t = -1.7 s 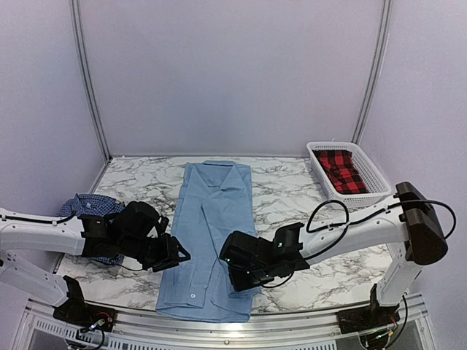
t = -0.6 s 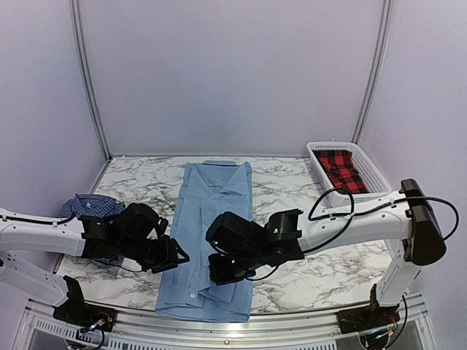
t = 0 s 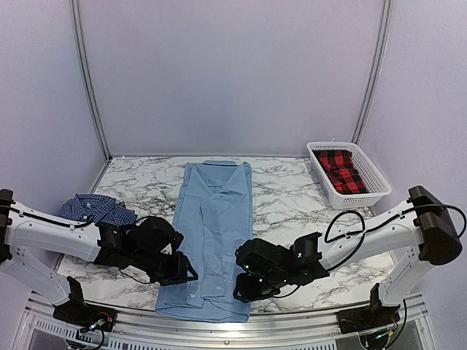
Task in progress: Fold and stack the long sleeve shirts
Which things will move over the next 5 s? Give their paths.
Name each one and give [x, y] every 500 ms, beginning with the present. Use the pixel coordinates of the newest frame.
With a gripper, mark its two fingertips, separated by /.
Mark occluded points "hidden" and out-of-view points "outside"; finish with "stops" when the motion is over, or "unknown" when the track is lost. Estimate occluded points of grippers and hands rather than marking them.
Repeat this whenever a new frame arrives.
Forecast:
robot's left gripper: [187, 281]/[197, 278] [201, 291]/[209, 290] [204, 291]/[211, 290] [204, 291]/[211, 290] [204, 291]/[211, 290] [203, 286]/[212, 285] [199, 280]/[208, 278] [194, 244]/[203, 242] [214, 202]/[219, 200] [213, 207]/[217, 206] [210, 207]/[214, 205]
robot's right gripper: [234, 296]/[243, 294] [231, 295]/[240, 294] [232, 295]/[239, 295] [230, 293]/[239, 292] [230, 288]/[230, 288] [236, 289]/[236, 289] [244, 295]/[244, 295] [239, 255]/[255, 255] [248, 171]/[250, 172] [237, 168]/[238, 169] [244, 169]/[245, 170]

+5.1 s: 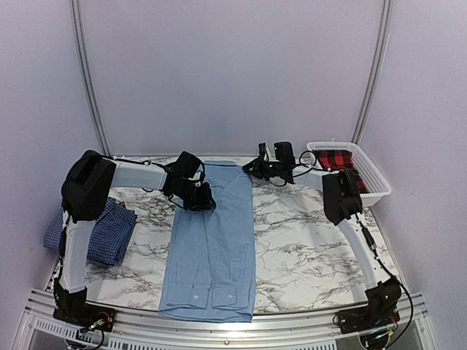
light blue long sleeve shirt: [213, 244] [213, 244] [213, 244] [213, 244] [223, 235] [230, 230] stops
robot's left gripper: [210, 207]/[214, 205] [202, 197]/[207, 195] [177, 212]/[181, 210] [166, 229]/[170, 227] [182, 225]/[187, 223] [192, 218]/[197, 216] [174, 218]/[181, 215] [171, 253]/[179, 251] [171, 267]/[179, 264] [172, 272]/[181, 270] [173, 280]/[182, 278]
robot's right gripper: [244, 169]/[245, 170] [236, 151]/[238, 153] [218, 190]/[219, 191] [223, 191]/[224, 191] [232, 183]/[233, 184] [239, 173]/[245, 177] [233, 171]/[249, 174] [241, 251]/[257, 252] [256, 285]/[270, 286] [253, 279]/[264, 280] [257, 297]/[265, 298]

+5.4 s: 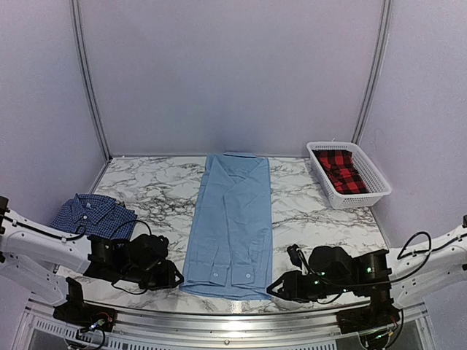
light blue long sleeve shirt: [231, 229] [232, 229] [235, 230] [235, 230] [235, 230] [235, 231] [234, 232] [234, 220] [233, 206] [233, 201] [232, 196]
robot's left gripper: [174, 282]/[183, 280] [179, 283]/[184, 282] [188, 291]/[192, 291] [180, 284]/[191, 281] [190, 283]/[200, 281] [195, 285]/[200, 284] [199, 283]/[200, 283] [203, 257]/[203, 257] [204, 221]/[204, 221] [205, 211]/[205, 211] [204, 203]/[204, 203]
robot's right gripper: [268, 291]/[277, 293] [270, 294]/[279, 297] [274, 287]/[282, 291] [273, 285]/[282, 289] [267, 282]/[275, 286] [270, 284]/[274, 286] [273, 286]/[273, 286] [268, 255]/[268, 255] [267, 214]/[267, 214] [261, 206]/[261, 206] [259, 194]/[259, 194]

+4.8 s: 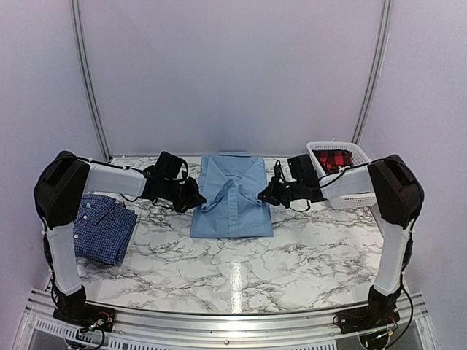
robot's left gripper: [205, 201]/[205, 201] [205, 202]/[205, 202] [206, 199]/[209, 196] [193, 193]/[206, 182] [197, 186]/[204, 181] [203, 203]/[207, 200] [201, 201]/[206, 198] [201, 201]/[205, 198] [201, 198]/[205, 195] [197, 194]/[202, 191] [189, 207]/[194, 204]
robot's right gripper: [259, 196]/[259, 196] [260, 195]/[260, 195] [261, 196]/[262, 197] [266, 179]/[274, 185] [239, 188]/[242, 189] [234, 198]/[238, 199] [247, 190]/[253, 191] [250, 185]/[257, 186] [238, 193]/[245, 194] [253, 192]/[259, 195] [250, 190]/[256, 193]

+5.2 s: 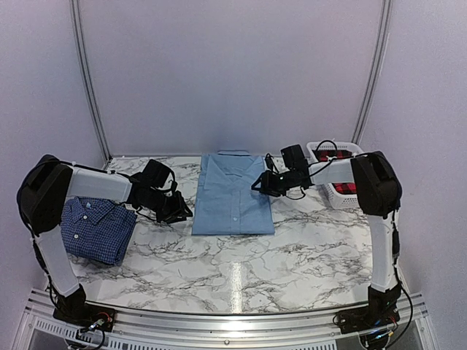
robot's left gripper: [186, 218]/[192, 214] [185, 222]/[191, 218] [185, 224]/[190, 220] [192, 225]/[197, 221] [204, 233]/[211, 229] [208, 230]/[208, 230] [193, 240]/[193, 240] stops
robot's right gripper: [252, 188]/[259, 191] [243, 207]/[244, 207] [252, 201]/[256, 203] [257, 193]/[259, 195] [256, 193]/[259, 196] [256, 192]/[260, 196] [245, 197]/[251, 200] [253, 200]/[258, 203] [262, 193]/[271, 197] [270, 220]/[279, 222] [271, 239]/[279, 241]

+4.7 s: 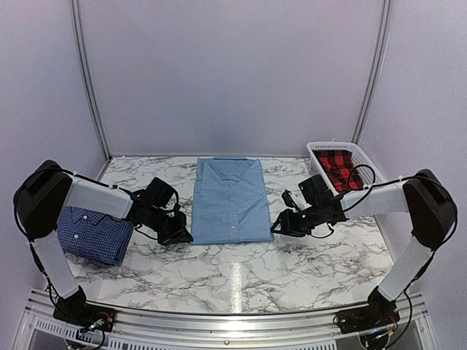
robot's left gripper: [192, 240]/[192, 240] [192, 240]/[192, 240] [192, 240]/[192, 240] [192, 240]/[192, 240] [193, 240]/[193, 240] [194, 239]/[194, 239] [191, 230]/[191, 230] [198, 165]/[198, 165] [195, 183]/[195, 183] [183, 179]/[194, 172] [181, 189]/[190, 182]
robot's right gripper: [271, 231]/[279, 232] [271, 239]/[278, 241] [270, 237]/[276, 240] [270, 237]/[275, 240] [268, 239]/[271, 240] [273, 241]/[273, 241] [279, 231]/[279, 231] [257, 160]/[257, 160] [259, 180]/[259, 180] [258, 173]/[265, 176] [237, 171]/[240, 172]

